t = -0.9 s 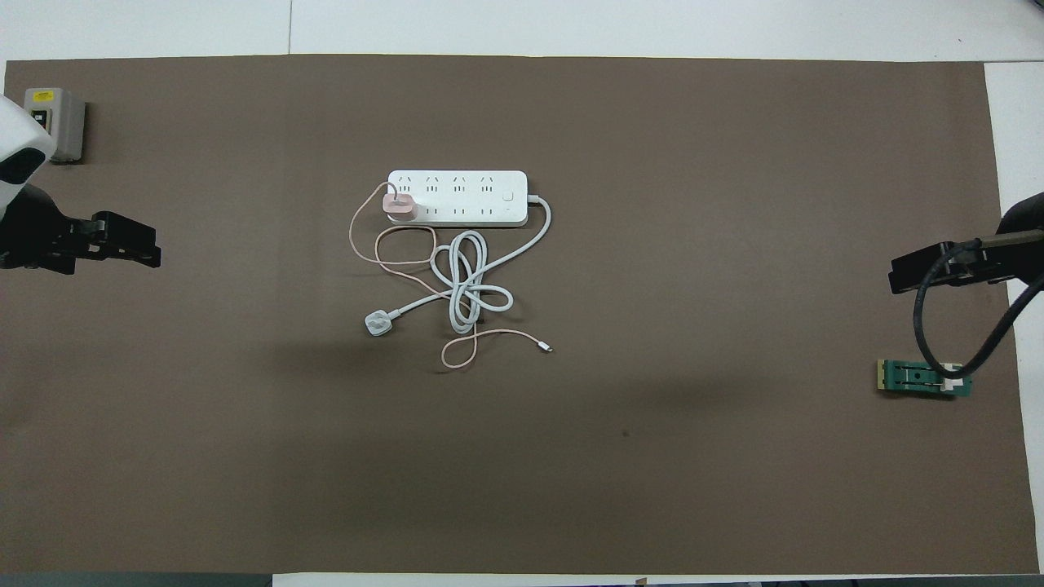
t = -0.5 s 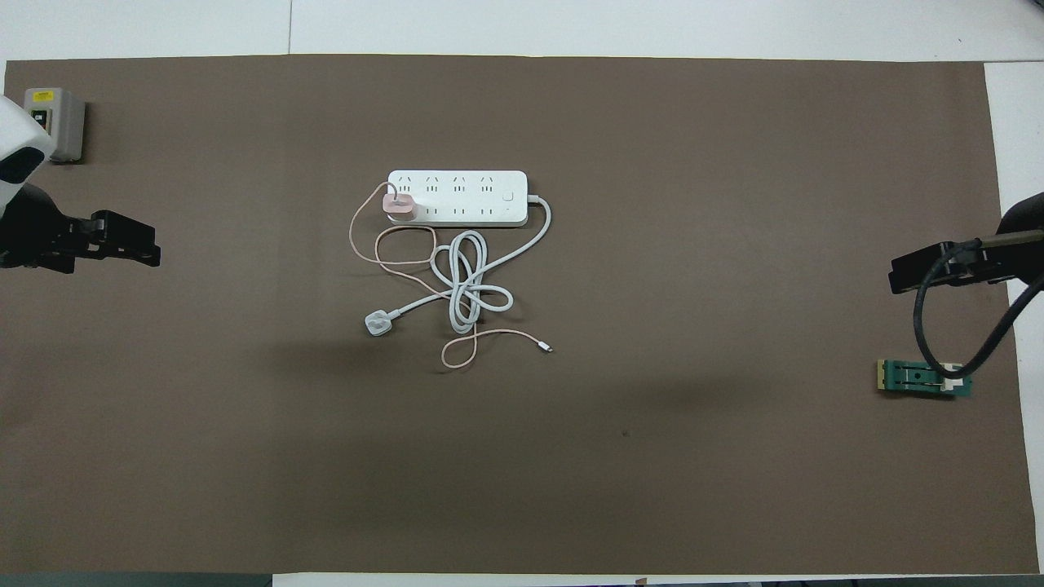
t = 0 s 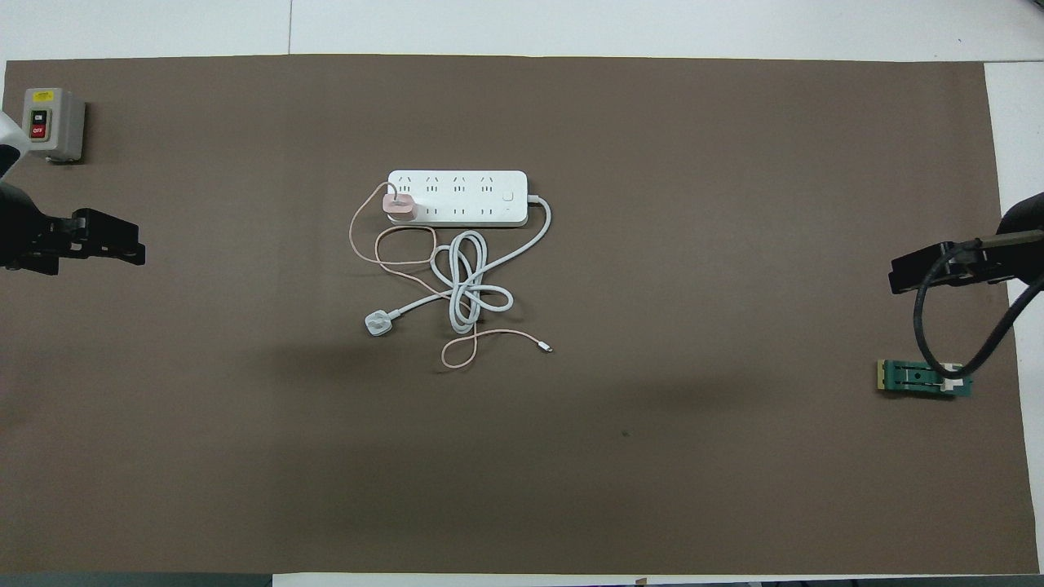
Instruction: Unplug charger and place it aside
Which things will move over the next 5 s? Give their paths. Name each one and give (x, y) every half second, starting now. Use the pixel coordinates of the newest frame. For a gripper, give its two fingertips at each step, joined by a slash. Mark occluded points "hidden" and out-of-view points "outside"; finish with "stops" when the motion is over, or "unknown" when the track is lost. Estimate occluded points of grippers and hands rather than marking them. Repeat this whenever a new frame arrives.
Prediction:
pink charger with cable: (398, 205) (398, 205) (398, 205) (398, 205) (398, 205) (398, 205) (398, 205) (398, 205) (363, 192) (219, 202) (177, 228)
robot's left gripper: (142, 242)/(62, 268) (269, 170)/(233, 234) (369, 151)/(359, 211) (384, 144)/(383, 203) (396, 176)/(392, 232) (402, 190)/(398, 232) (401, 200)/(400, 217) (401, 200)/(400, 217) (369, 187)/(368, 205) (226, 190)/(220, 210) (111, 225)/(98, 245)
robot's right gripper: (986, 273)/(897, 282) (880, 279)/(803, 258) (622, 250)/(588, 190) (535, 227)/(522, 169) (501, 214)/(495, 160) (499, 214)/(493, 161) (499, 218)/(493, 165) (498, 224)/(490, 172) (508, 220)/(499, 169) stops

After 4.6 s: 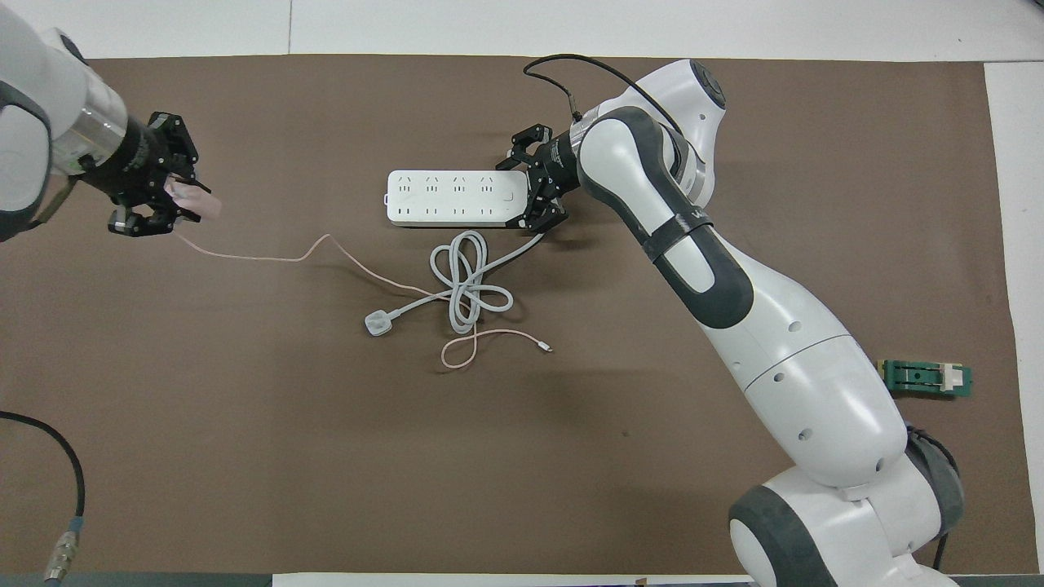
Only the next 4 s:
pink charger with cable: (196, 204) (174, 232) (153, 259) (140, 264) stops
robot's left gripper: (205, 193)/(198, 214) (109, 233)/(95, 252) (91, 270)/(75, 288) (98, 249)/(48, 300) (65, 230)/outside (74, 271)/outside (118, 296)/(33, 304) (131, 293)/(46, 298) (134, 280)/(48, 283)
robot's right gripper: (509, 222)/(500, 171) (509, 221)/(500, 170) (547, 202)/(535, 148) (653, 194)/(616, 141) (825, 161)/(750, 147) (968, 166)/(879, 179) (1003, 238)/(913, 249) (1019, 245)/(928, 254) (1015, 277)/(923, 285)

